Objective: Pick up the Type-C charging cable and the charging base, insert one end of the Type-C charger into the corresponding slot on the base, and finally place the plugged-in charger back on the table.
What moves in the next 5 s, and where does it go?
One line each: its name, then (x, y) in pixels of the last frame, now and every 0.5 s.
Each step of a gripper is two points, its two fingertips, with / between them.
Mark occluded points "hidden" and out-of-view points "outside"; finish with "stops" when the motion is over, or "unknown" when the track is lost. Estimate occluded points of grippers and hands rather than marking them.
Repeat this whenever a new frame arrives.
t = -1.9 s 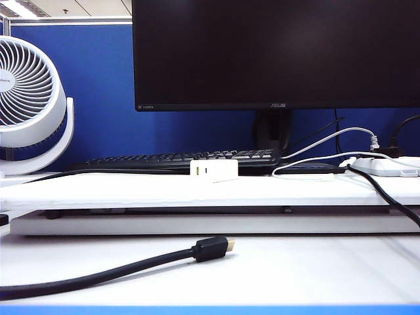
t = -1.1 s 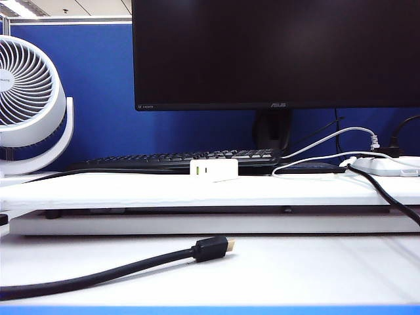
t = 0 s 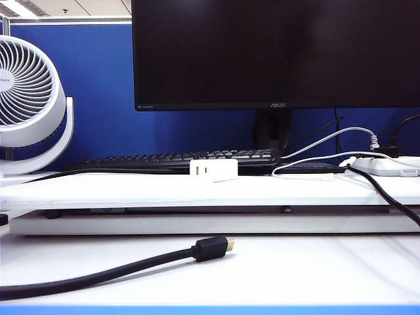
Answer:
white charging base: (214, 170) (214, 170) (214, 170) (214, 170) (226, 171) (220, 157) (221, 155) (228, 165) (230, 169) stops
robot's left gripper: outside (163, 46)/(173, 40) (201, 131)/(226, 125) (199, 164)/(240, 158) (216, 180)/(250, 175) (210, 174)/(234, 167) (209, 167)/(230, 153) (210, 162)/(255, 136) (215, 142)/(226, 152) (233, 139)/(237, 157) (227, 137)/(228, 153)

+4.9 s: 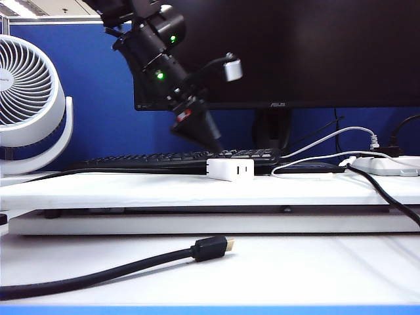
white charging base: (230, 169) (235, 169) (241, 170) (245, 170) (241, 170) (220, 171) (194, 172) (186, 174) (184, 175) (184, 175) (185, 168)
robot's left gripper: (219, 139)/(221, 155) (226, 162)/(227, 177) (229, 170)/(232, 178) (242, 152)/(243, 171) (256, 168)/(258, 178) (209, 170)/(222, 173) (193, 177)/(206, 178) (165, 185)/(190, 189) (168, 182)/(192, 187) (172, 182)/(196, 186) (183, 185)/(196, 187)

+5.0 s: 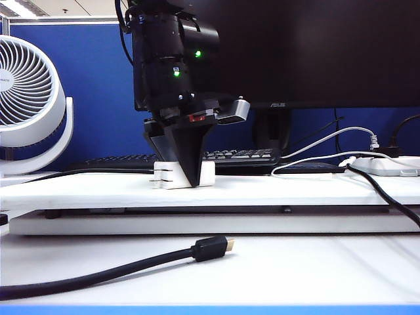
white charging base: (184, 175) (193, 66) (199, 1) hidden hidden hidden hidden hidden hidden hidden hidden
white Type-C cable: (333, 161) (333, 161) (333, 161) (333, 161) (333, 161) (333, 161) (333, 161) (333, 161) (330, 157) (329, 95) (361, 43)
robot's left gripper: (182, 185)/(196, 187) (210, 114)/(223, 106) outside outside outside outside outside outside outside outside outside
robot's right gripper: outside outside (327, 1)/(328, 2) (331, 101)/(332, 100) (322, 145)/(325, 140) (319, 156)/(317, 149) (320, 181)/(317, 173) (323, 183)/(321, 178) (312, 173)/(312, 172) (245, 35)/(247, 36) outside

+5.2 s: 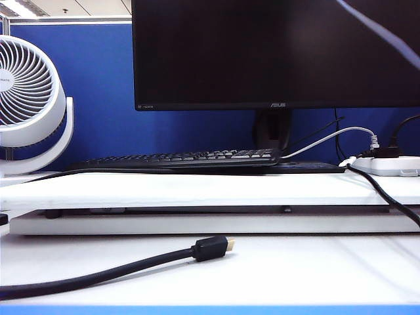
white Type-C cable: (381, 31) (393, 27) (400, 22) (403, 19) (404, 19) (410, 12) (399, 24) (403, 20) (397, 26) (392, 33) (395, 28)

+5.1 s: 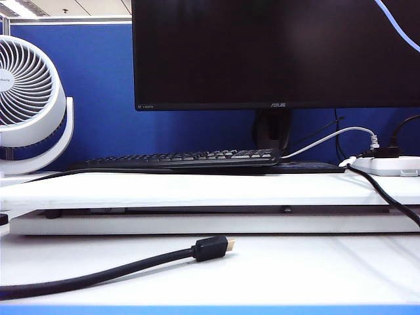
white Type-C cable: (396, 26) (402, 23) (393, 33) (393, 33) (390, 36) (387, 40) (380, 48) (377, 51) (381, 48) (380, 49) (374, 54)

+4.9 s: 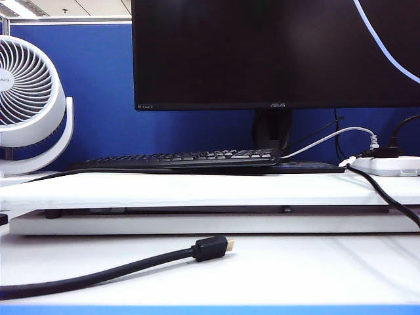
white charging base: hidden hidden (200, 9) (199, 93) (202, 168) (205, 173) stops
white Type-C cable: (383, 47) (354, 69) (293, 125) (262, 170) (271, 175) stops
robot's left gripper: outside outside outside (203, 131)/(223, 123) (194, 181)/(215, 180) (179, 149)/(215, 146) (164, 29)/(165, 29) outside stops
robot's right gripper: outside outside outside outside outside outside outside outside outside (418, 46)/outside outside

